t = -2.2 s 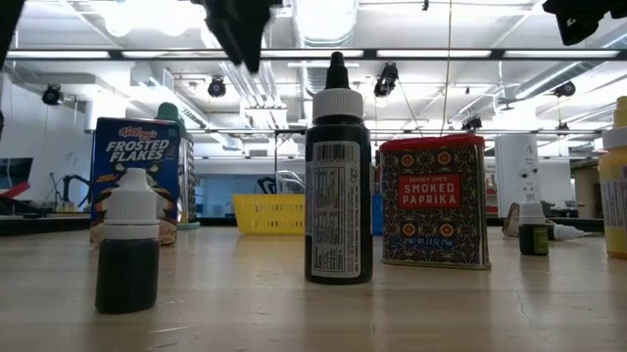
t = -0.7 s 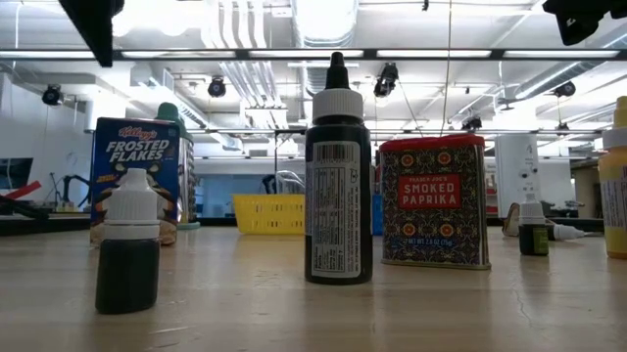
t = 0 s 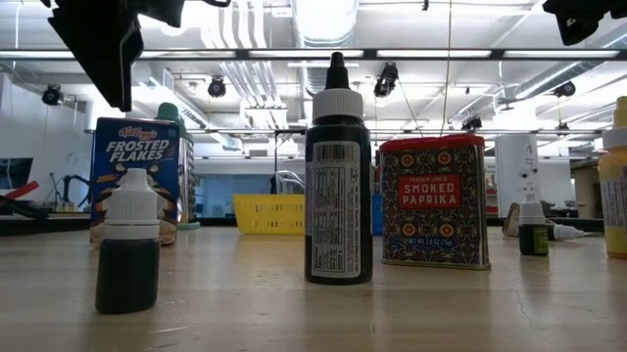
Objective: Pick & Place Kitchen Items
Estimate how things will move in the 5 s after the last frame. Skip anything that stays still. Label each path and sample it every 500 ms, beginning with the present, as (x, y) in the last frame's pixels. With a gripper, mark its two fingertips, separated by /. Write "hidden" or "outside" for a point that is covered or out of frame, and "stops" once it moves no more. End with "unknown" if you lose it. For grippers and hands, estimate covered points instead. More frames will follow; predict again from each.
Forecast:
blue Frosted Flakes cereal box: (136, 182) (139, 182) (142, 182) (144, 182) (144, 182) (143, 182) (141, 183) (140, 183) (140, 183) (140, 183) (158, 164)
robot's left gripper: (132, 111)/(126, 107) (128, 121)/(122, 118) (136, 122)/(132, 117) (131, 120)/(128, 113) (136, 119)/(133, 110) (139, 128)/(135, 122) (130, 146)/(124, 143) (134, 157)/(119, 156) (131, 158)/(115, 156) (134, 158)/(120, 155) (144, 138)/(138, 132)

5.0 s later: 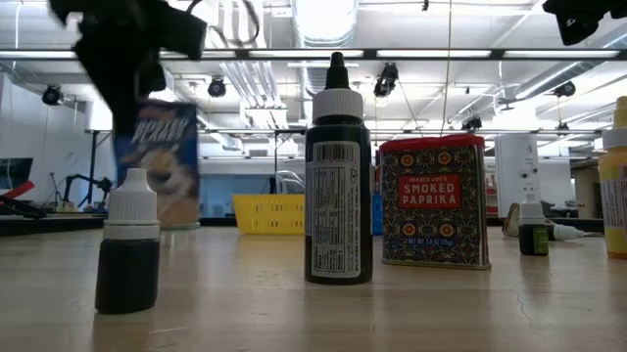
blue Frosted Flakes cereal box: (158, 164) (272, 71) (297, 107) (290, 120) (285, 141) (290, 171) (294, 187) (296, 192) stops
robot's left gripper: (144, 138)/(138, 132) (242, 62)/(255, 52) (281, 93)/(295, 84) (277, 114)/(292, 108) (269, 127)/(285, 122) (278, 159)/(294, 155) (282, 179)/(299, 176) (284, 173)/(311, 166) (302, 130)/(314, 123) (293, 168)/(292, 168) (293, 166)/(293, 166)

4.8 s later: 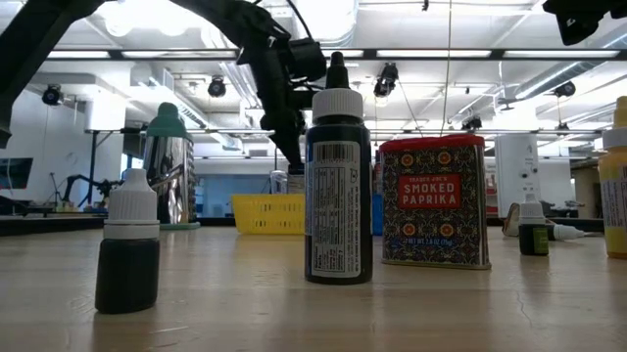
robot's left gripper: (297, 165)/(297, 165) (297, 170)/(297, 170) (298, 173)/(298, 173) (319, 167)/(319, 167) (320, 177)/(320, 177) (326, 159)/(326, 159) (312, 79)/(312, 79) (271, 48)/(271, 48) (257, 51)/(257, 50) (256, 66)/(256, 65) (256, 65)/(256, 65)
robot's right gripper: (544, 7)/(544, 7) (544, 7)/(544, 7) (544, 7)/(544, 7) (544, 7)/(544, 7) (544, 7)/(544, 7) (544, 7)/(544, 7) (544, 7)/(544, 7) (544, 5)/(544, 5) outside (444, 16)/(444, 16) (399, 75)/(399, 75)

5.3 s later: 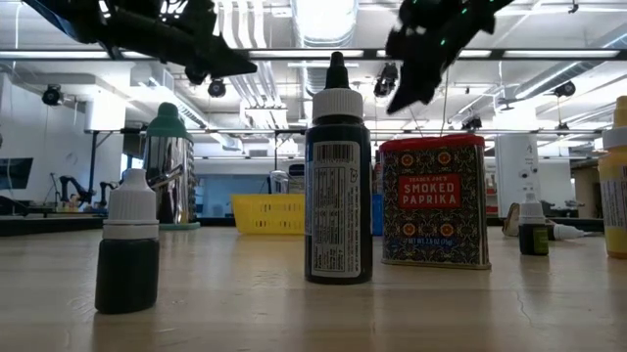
robot's right gripper: (387, 115)/(387, 115) (384, 154)/(384, 154) (380, 170)/(380, 170) (376, 168)/(376, 168) (381, 175)/(381, 175) (383, 192)/(383, 192) (382, 165)/(382, 165) (382, 107)/(382, 107) (407, 50)/(407, 50) (473, 88)/(473, 88) (507, 133)/(511, 136)

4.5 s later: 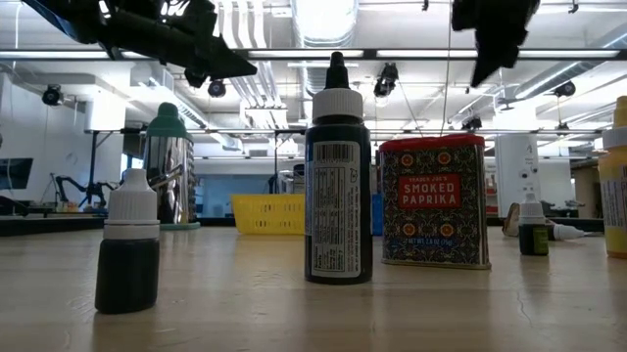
orange taco seasoning packet: (536, 224) (536, 224) (536, 224) (536, 224) (536, 224) (537, 224) (538, 225) (538, 225) (540, 225) (540, 193) (469, 100)
robot's right gripper: (473, 88)/(473, 88) (507, 133)/(511, 136) (504, 162)/(519, 167) (495, 193)/(510, 194) (503, 205)/(517, 204) (515, 213)/(523, 211) (518, 212)/(519, 212) (515, 213)/(522, 211) (522, 214)/(523, 214) (525, 180)/(525, 180) (470, 69)/(470, 69)

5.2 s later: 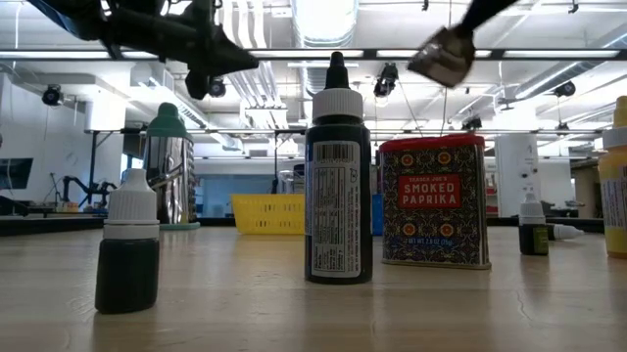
orange taco seasoning packet: (444, 58) (383, 19) hidden (331, 8) (332, 5) (333, 2) (332, 3) (332, 4) (327, 13) (304, 52) (285, 90)
robot's left gripper: (258, 63)/(258, 62) (258, 45)/(258, 44) (261, 33)/(258, 14) outside (272, 5)/outside (298, 22)/outside (298, 15)/outside (301, 5)/(301, 4) (301, 5)/(301, 4) outside (275, 69)/(275, 69)
robot's right gripper: (457, 34)/(457, 34) (397, 9)/(397, 9) outside outside outside outside outside outside outside (404, 9)/outside (476, 5)/(477, 9)

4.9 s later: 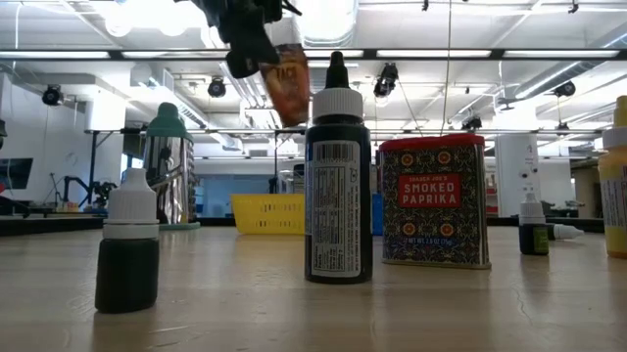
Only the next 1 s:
orange taco seasoning packet: (286, 83) (280, 118) (275, 153)
robot's left gripper: (276, 63)/(276, 63) (270, 88)/(270, 88) (261, 136)/(261, 136)
robot's right gripper: outside/(463, 2) (500, 20)/(500, 29) (498, 24)/(498, 33)

